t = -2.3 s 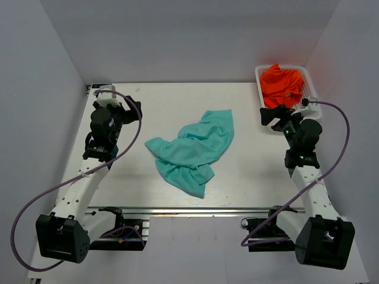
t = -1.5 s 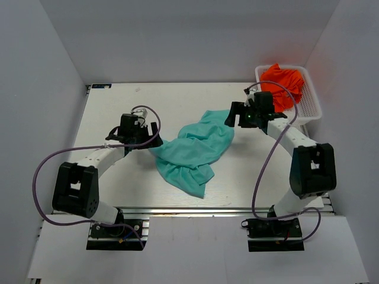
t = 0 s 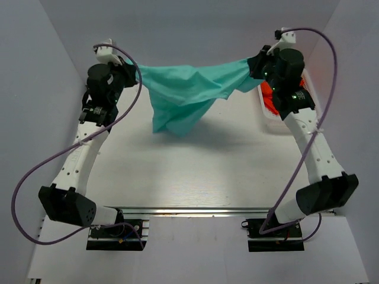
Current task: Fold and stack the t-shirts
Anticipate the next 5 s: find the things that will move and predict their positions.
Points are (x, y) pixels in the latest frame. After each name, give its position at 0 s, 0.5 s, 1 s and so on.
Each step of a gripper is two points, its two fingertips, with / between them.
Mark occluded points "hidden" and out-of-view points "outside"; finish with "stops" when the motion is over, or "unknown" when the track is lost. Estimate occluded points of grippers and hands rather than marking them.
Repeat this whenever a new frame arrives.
teal t-shirt: (189, 92) (185, 84) (179, 95) (181, 104) (187, 114) (191, 124) (189, 125) (188, 135) (188, 145) (188, 150) (188, 149)
robot's left gripper: (134, 66)/(134, 66) (99, 54)/(99, 54) (122, 47)/(122, 47) (97, 61)/(97, 61) (143, 135)/(159, 134) (149, 106)/(165, 102) (146, 109)/(162, 106) (136, 138)/(153, 132) (153, 165)/(169, 161) (134, 145)/(152, 138) (135, 142)/(151, 135)
robot's right gripper: (250, 59)/(250, 59) (273, 49)/(273, 49) (233, 47)/(233, 47) (238, 43)/(238, 43) (234, 105)/(250, 104) (227, 118)/(244, 117) (221, 138)/(237, 139) (222, 132)/(238, 134) (219, 110)/(234, 110) (222, 129)/(238, 129) (223, 135)/(240, 136)

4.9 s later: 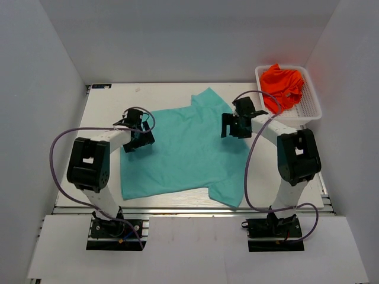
teal t-shirt: (188, 150) (188, 140) (188, 127) (188, 127) (188, 127) (188, 127) (188, 125) (188, 120) (188, 115) stops
robot's left gripper: (133, 150)/(151, 143) (139, 121)/(155, 115) (129, 135)/(146, 128) (117, 167)/(131, 157) (125, 160)/(125, 160) (126, 159)/(126, 159) (130, 160)/(130, 160) (132, 133)/(132, 133) (134, 116)/(134, 116) (134, 110)/(137, 109) (127, 114)/(142, 106)
robot's right gripper: (222, 136)/(239, 136) (225, 118)/(241, 121) (228, 121)/(245, 121) (225, 158)/(242, 157) (221, 171)/(236, 169) (217, 183)/(230, 179) (223, 176)/(223, 176) (223, 139)/(223, 139) (231, 119)/(231, 119) (227, 110)/(228, 110) (223, 117)/(239, 116)

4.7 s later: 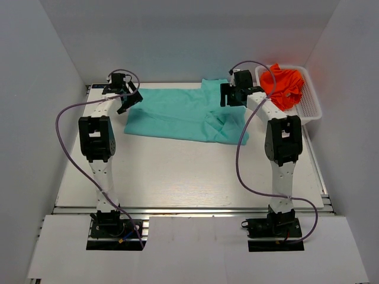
teal t-shirt: (188, 112) (188, 112) (188, 112) (188, 112) (188, 112) (188, 113) (188, 113) (187, 113) (187, 115) (189, 127) (193, 150)
robot's left gripper: (126, 110)/(140, 100) (134, 117)/(149, 110) (131, 121)/(146, 114) (130, 121)/(145, 114) (131, 121)/(146, 115) (131, 122)/(146, 116) (130, 123)/(146, 117) (130, 124)/(146, 118) (131, 126)/(146, 120) (129, 143)/(145, 135) (124, 147)/(140, 137)
robot's right gripper: (221, 103)/(235, 102) (228, 126)/(244, 125) (240, 127)/(240, 127) (233, 122)/(242, 124) (220, 104)/(231, 103) (227, 111)/(228, 111) (231, 108)/(231, 108) (222, 107)/(238, 108) (220, 124)/(235, 125) (225, 146)/(240, 149) (228, 149)/(244, 152)

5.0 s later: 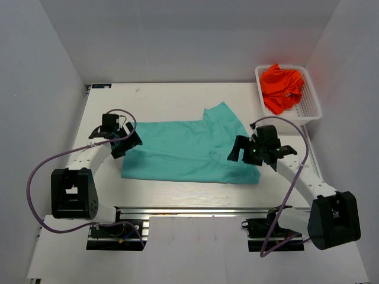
teal t-shirt: (193, 150) (193, 150) (193, 150) (193, 150) (193, 150) (193, 151) (193, 155) (193, 159) (192, 161) (192, 161) (191, 157)
robot's left gripper: (125, 153)/(141, 143) (122, 123)/(138, 114) (133, 124)/(136, 123) (136, 124)/(136, 124) (136, 125)/(136, 125) (136, 126)/(136, 126) (133, 130)/(133, 130) (132, 137)/(132, 137) (119, 150)/(134, 143) (125, 131)/(142, 123) (137, 155)/(152, 147)
robot's right gripper: (229, 157)/(244, 160) (223, 110)/(239, 112) (224, 98)/(240, 101) (218, 101)/(232, 103) (220, 104)/(224, 104) (225, 107)/(225, 107) (236, 117)/(236, 117) (242, 136)/(242, 136) (231, 167)/(247, 168) (222, 151)/(236, 152) (220, 145)/(234, 151)

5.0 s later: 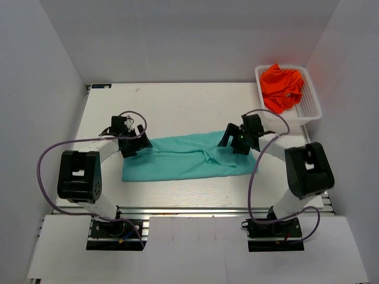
teal t-shirt: (191, 157) (197, 150) (198, 156) (198, 156) (199, 142) (199, 134) (200, 134) (200, 134) (200, 134) (198, 125) (199, 118)
robot's left gripper: (137, 155)/(152, 147) (160, 189)/(174, 187) (159, 163)/(174, 165) (154, 153)/(171, 153) (154, 156)/(171, 156) (162, 157)/(179, 159) (173, 181)/(188, 185) (180, 180)/(188, 183) (185, 185)/(185, 185) (194, 162)/(194, 162) (186, 132)/(186, 132)
robot's right gripper: (220, 145)/(234, 151) (194, 101)/(205, 102) (192, 98)/(206, 94) (196, 134)/(213, 132) (194, 122)/(210, 121) (193, 116)/(209, 116) (210, 151)/(226, 151) (215, 178)/(230, 178) (223, 180)/(223, 180) (218, 154)/(218, 154) (221, 127)/(221, 127)

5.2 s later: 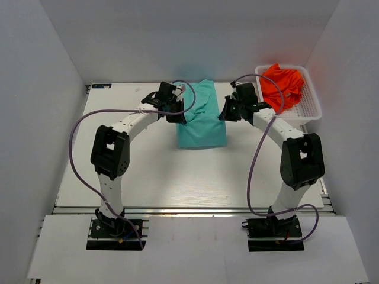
teal t-shirt: (199, 115) (198, 112) (198, 112) (197, 112) (197, 112) (199, 122) (200, 132) stops
robot's left gripper: (185, 122)/(185, 122) (181, 114)/(181, 114) (180, 113)/(181, 113) (167, 110)/(183, 109) (182, 124)/(195, 125) (184, 139)/(196, 140) (174, 151)/(189, 154) (174, 169)/(184, 170) (183, 169)/(183, 169) (183, 162)/(183, 162) (175, 167)/(186, 169)
robot's right gripper: (220, 117)/(220, 117) (216, 105)/(216, 105) (215, 106)/(215, 106) (209, 103)/(221, 103) (207, 123)/(217, 125) (208, 139)/(218, 142) (213, 153)/(225, 154) (219, 164)/(231, 167) (224, 166)/(224, 166) (225, 158)/(225, 158) (222, 162)/(231, 163)

